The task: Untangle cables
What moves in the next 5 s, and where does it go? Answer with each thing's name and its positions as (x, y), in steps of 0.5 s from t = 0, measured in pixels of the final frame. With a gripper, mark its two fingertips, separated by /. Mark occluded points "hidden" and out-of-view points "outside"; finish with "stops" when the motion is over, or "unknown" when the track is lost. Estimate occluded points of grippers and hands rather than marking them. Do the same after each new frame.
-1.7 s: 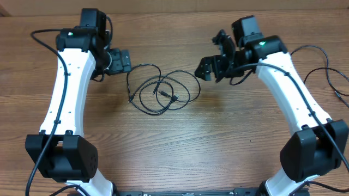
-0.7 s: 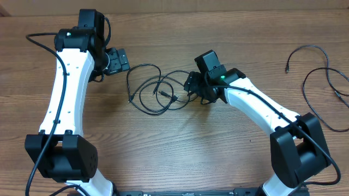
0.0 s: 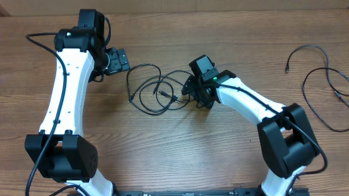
coiled black USB cable: (153, 91) (153, 91) (153, 91) (154, 92) (157, 92) (164, 90) stops
thin black cable: (169, 90) (169, 90) (169, 90) (168, 90) (184, 80) (206, 78) (207, 88) stops
robot's left gripper: (97, 77)/(124, 68) (97, 77)/(124, 68) (97, 78)/(124, 69) (97, 79)/(124, 69) (101, 77)/(127, 68) (116, 85)/(140, 78) (125, 85)/(150, 80) (130, 93)/(154, 91) (135, 92)/(157, 92) (134, 96)/(152, 95) (141, 98)/(142, 98)
robot's right gripper: (186, 90)/(202, 100) (189, 96)/(200, 103) (186, 101)/(192, 104) (197, 100)/(197, 100) (225, 30)/(225, 30) outside (263, 17)/(283, 19) (226, 50)/(245, 50) (241, 48)/(259, 54) (240, 49)/(257, 55) (240, 50)/(257, 56)

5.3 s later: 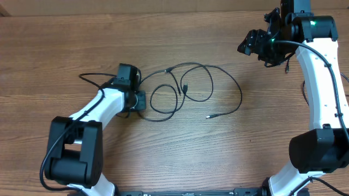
coiled black USB cable: (161, 96) (115, 94) (135, 95) (142, 96) (142, 96) (142, 97) (142, 98) (142, 98) (142, 99) stops
robot's left gripper: (135, 105)/(135, 105) (97, 91)/(97, 91) (123, 100)/(123, 100) (125, 102)/(125, 102) (125, 102)/(125, 102) (125, 103)/(125, 103) (125, 105)/(125, 105) (125, 105)/(125, 105) (125, 107)/(125, 107) stops
robot's right gripper: (240, 50)/(257, 57) (232, 56)/(250, 61) (216, 82)/(233, 84) (211, 90)/(226, 92) (207, 96)/(221, 104) (203, 81)/(220, 84) (205, 59)/(227, 51) (200, 70)/(216, 54) (198, 78)/(213, 63) (196, 76)/(211, 61) (208, 68)/(225, 63)

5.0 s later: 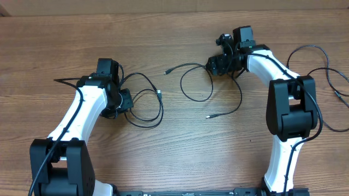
thin black cable: (207, 88) (207, 88) (207, 88) (207, 88) (207, 90) (207, 92) (211, 92) (226, 85) stops
robot's right gripper: (208, 68)/(224, 64) (203, 73)/(220, 68) (206, 76)/(223, 69) (212, 76)/(220, 73) (214, 78)/(217, 77) (216, 82)/(216, 82) (229, 69)/(229, 69) (314, 26)/(314, 26) (287, 38)/(295, 42) (228, 74)/(244, 73) (204, 92)/(217, 82)

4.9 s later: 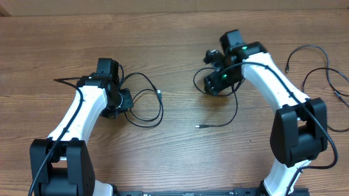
robot's right gripper: (207, 90)/(221, 81) (200, 100)/(213, 89) (202, 101)/(213, 91) (207, 99)/(209, 97) (210, 93)/(210, 93) (202, 92)/(217, 81) (203, 95)/(221, 85) (201, 100)/(224, 113) (207, 116)/(225, 132) (204, 115)/(221, 133) (207, 120)/(217, 131)

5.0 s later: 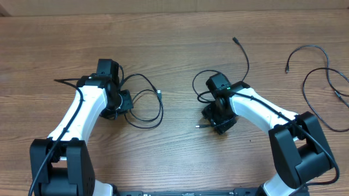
thin black cable: (225, 87) (225, 87) (225, 87) (227, 77) (229, 80) stops
robot's right gripper: (207, 120)/(217, 131) (210, 127)/(215, 133) (212, 126)/(212, 126) (230, 93)/(230, 93) (330, 66)/(330, 66) (301, 70)/(303, 73) (262, 100)/(268, 105) (241, 114)/(241, 114) (238, 117)/(244, 121) (243, 112)/(250, 116) (242, 119)/(250, 123)

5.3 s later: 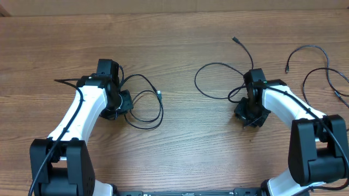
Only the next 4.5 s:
coiled black USB cable: (142, 102) (142, 102) (142, 102) (146, 98) (152, 92) (163, 84) stops
thin black cable: (230, 82) (262, 78) (296, 74) (303, 74) stops
robot's left gripper: (125, 111)/(125, 111) (125, 111)/(125, 111) (125, 111)/(125, 111) (125, 111)/(125, 111) (143, 88)/(143, 88) (144, 90)/(154, 90) (108, 100)/(129, 93) (103, 103)/(123, 93) stops
robot's right gripper: (241, 119)/(247, 123) (255, 113)/(255, 113) (348, 68)/(348, 68) outside (306, 54)/(319, 68) (248, 59)/(272, 66) (210, 74)/(234, 73) (181, 88)/(204, 89) (173, 94)/(191, 97) (178, 98)/(186, 101)

